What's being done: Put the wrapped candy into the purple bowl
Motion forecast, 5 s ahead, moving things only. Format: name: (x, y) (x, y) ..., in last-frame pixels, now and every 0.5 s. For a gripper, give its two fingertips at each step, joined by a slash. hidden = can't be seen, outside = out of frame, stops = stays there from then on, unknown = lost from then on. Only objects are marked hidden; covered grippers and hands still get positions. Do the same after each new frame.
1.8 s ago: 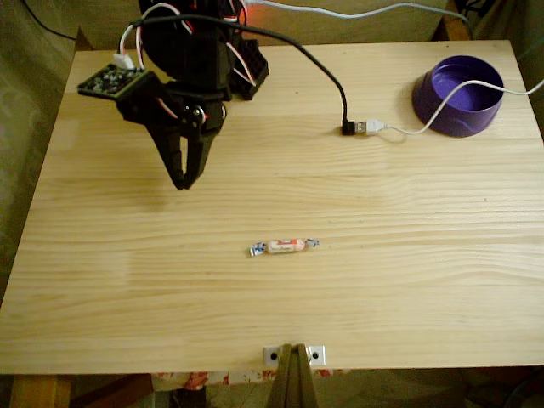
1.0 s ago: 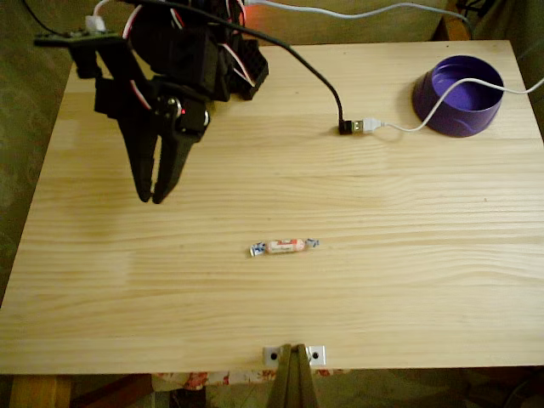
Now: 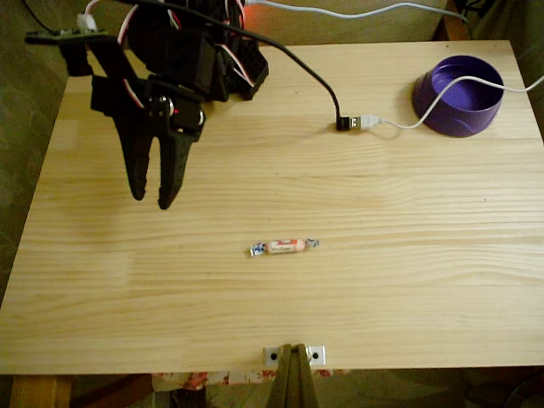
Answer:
pink and white wrapped candy: (285, 247) (285, 247) (285, 247) (285, 247) (285, 247) (285, 247) (285, 247) (285, 247) (285, 247) (285, 252) (312, 232)
gripper: (142, 204)/(163, 211) (156, 205)/(159, 206) (176, 213)/(179, 213) (191, 215)/(194, 214) (259, 257)/(261, 254) (287, 239)/(289, 233) (271, 243)/(274, 228) (275, 257)/(279, 236) (275, 255)/(280, 232) (277, 258)/(279, 247) (278, 270)/(287, 261)

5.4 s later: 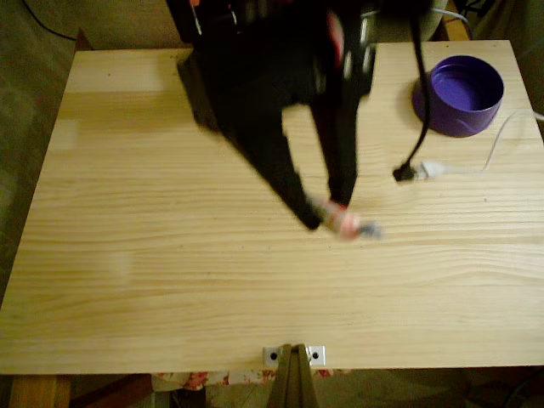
pink and white wrapped candy: (333, 216) (384, 126) (434, 36) (467, 31) (480, 56) (469, 79) (460, 92) stops
gripper: (317, 232)/(333, 223) outside outside (465, 55)/(464, 47) (480, 75)/(478, 67) (477, 76)/(474, 63) (495, 113)/(495, 111) (289, 223)/(292, 221) (116, 215)/(119, 215) (144, 191)/(147, 192) (176, 182)/(178, 183)

